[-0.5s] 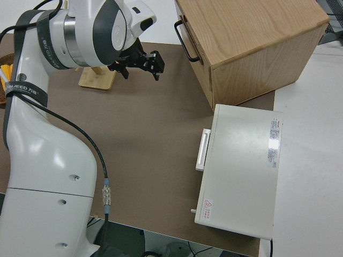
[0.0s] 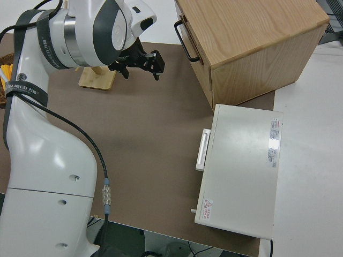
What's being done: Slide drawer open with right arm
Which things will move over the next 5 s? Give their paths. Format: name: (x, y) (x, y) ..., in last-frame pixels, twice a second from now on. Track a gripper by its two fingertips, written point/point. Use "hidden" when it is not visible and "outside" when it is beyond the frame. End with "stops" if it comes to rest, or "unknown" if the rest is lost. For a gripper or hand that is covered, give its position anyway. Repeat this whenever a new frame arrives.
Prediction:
black robot gripper: (157, 80)/(126, 78) (161, 75)/(132, 78) (164, 70)/(138, 77) (168, 65)/(144, 76) (167, 46)/(151, 63) (165, 35)/(159, 56) (166, 31)/(167, 52) (171, 31)/(174, 51) (176, 33)/(179, 48) (182, 34)/(183, 44) (187, 36)/(188, 40)

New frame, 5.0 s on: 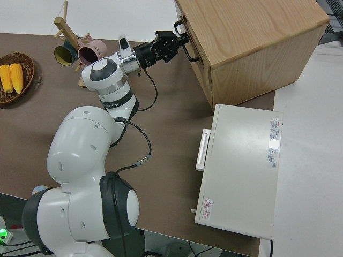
wooden drawer with black handle: (225, 33) (210, 39) (196, 45) (181, 51) (170, 55) (159, 59) stops
small green box: hidden hidden hidden (165, 67) (153, 71) (141, 76) (141, 77) stops
black robot gripper: (187, 36)/(188, 40) (171, 42)/(172, 46) (156, 48)/(157, 52) (140, 54)/(141, 58) (128, 59)/(129, 63) (116, 64)/(117, 68) (111, 61)/(115, 71) (108, 56)/(114, 73) (100, 58)/(103, 75) (90, 62)/(90, 78) (100, 64)/(90, 74)

